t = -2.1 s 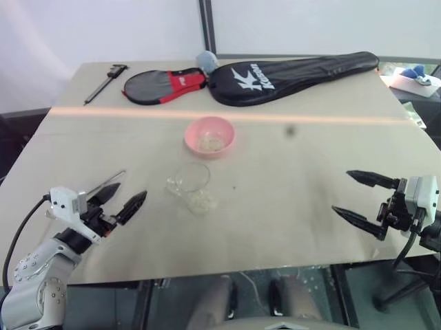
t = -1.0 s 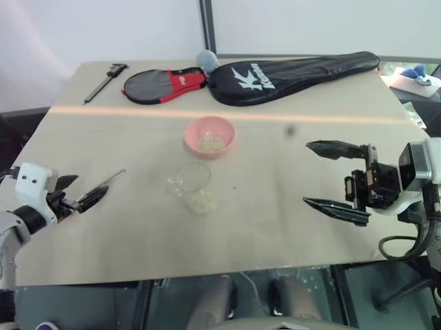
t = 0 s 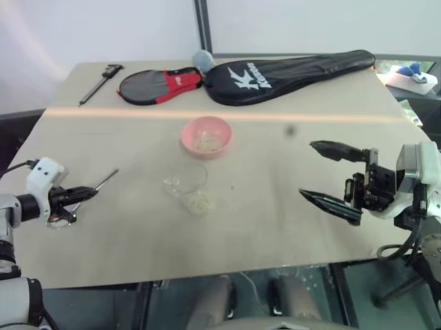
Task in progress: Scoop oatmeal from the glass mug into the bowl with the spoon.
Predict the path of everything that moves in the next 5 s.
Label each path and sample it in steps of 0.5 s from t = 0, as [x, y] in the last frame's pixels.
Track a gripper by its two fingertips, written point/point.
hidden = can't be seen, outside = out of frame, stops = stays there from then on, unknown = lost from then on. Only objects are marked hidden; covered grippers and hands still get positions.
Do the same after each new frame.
metal spoon: [80, 200] [125, 81] [187, 77] [198, 75] [211, 74] [259, 65] [272, 75] [272, 76] [273, 77] [270, 75] [241, 65]
glass mug: [190, 188] [190, 188] [183, 189] [183, 189] [182, 189] [179, 191] [182, 189] [184, 189] [184, 190] [180, 182] [166, 137]
left gripper: [96, 189]/[98, 192] [129, 72]/[132, 76] [192, 67]/[196, 73] [206, 65]/[209, 72] [194, 70]/[202, 81] [127, 114]/[150, 127] [123, 169]/[145, 183] [141, 177]/[158, 188] [156, 174]/[164, 180] [159, 165]/[163, 167] [138, 127]/[143, 129]
right gripper: [309, 143]/[299, 190] [291, 43]/[266, 65] [229, 44]/[214, 48] [206, 47]/[197, 49] [219, 43]/[214, 46] [273, 35]/[269, 37] [285, 49]/[281, 51] [284, 50]/[281, 52] [286, 51]/[282, 53] [283, 48]/[279, 50] [252, 33]/[247, 35]

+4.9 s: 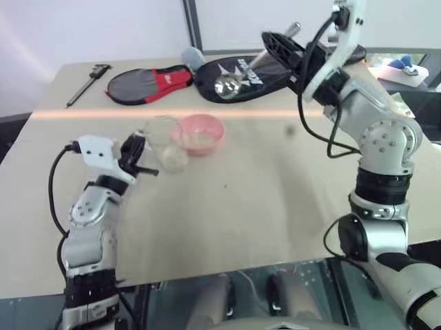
metal spoon: [254, 63] [190, 72] [179, 87] [168, 102] [169, 101] [174, 95] [174, 88] [180, 97] [193, 94] [202, 89] [209, 90]
glass mug: [165, 143] [167, 114] [159, 113] [150, 112] [151, 107] [153, 106] [147, 105] [150, 110] [155, 111] [155, 111] [150, 122]
left gripper: [138, 133]/[143, 135] [136, 102]/[142, 105] [126, 102]/[132, 104] [115, 101]/[121, 103] [115, 92]/[121, 95] [117, 90]/[123, 93] [113, 88]/[118, 91] [117, 92]/[123, 96] [129, 91]/[134, 95] [128, 92]/[134, 96] [120, 102]/[125, 105]
right gripper: [266, 32]/[262, 34] [194, 37]/[189, 40] [177, 59]/[173, 63] [161, 81]/[157, 86] [164, 80]/[160, 85] [180, 66]/[176, 69] [187, 57]/[183, 60] [194, 75]/[190, 79] [209, 76]/[205, 80] [218, 68]/[215, 72] [223, 72]/[220, 76]

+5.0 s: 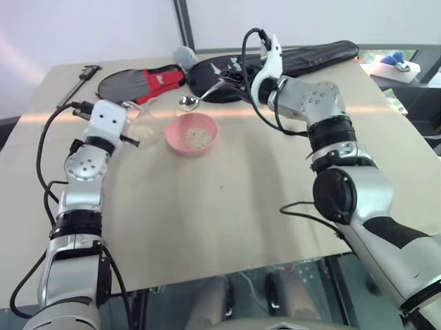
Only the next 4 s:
metal spoon: [209, 90] [201, 91] [192, 83] [167, 83] [166, 103] [147, 115] [127, 126] [115, 134] [118, 139]
glass mug: [150, 122] [127, 123] [133, 121] [143, 116] [147, 113] [134, 124] [120, 136] [111, 143] [112, 144]
left gripper: [120, 102]/[125, 105] [92, 105]/[97, 108] [98, 107]/[103, 109] [108, 103]/[114, 105] [114, 102]/[119, 104] [103, 118]/[108, 120] [92, 135]/[97, 135] [82, 148]/[92, 147] [74, 169]/[106, 157]
right gripper: [223, 72]/[220, 76] [200, 81]/[196, 85] [195, 66]/[191, 70] [176, 62]/[171, 65] [179, 89]/[175, 94] [216, 112]/[207, 129] [252, 135]/[239, 163] [274, 155]/[260, 192] [275, 161]/[263, 199]

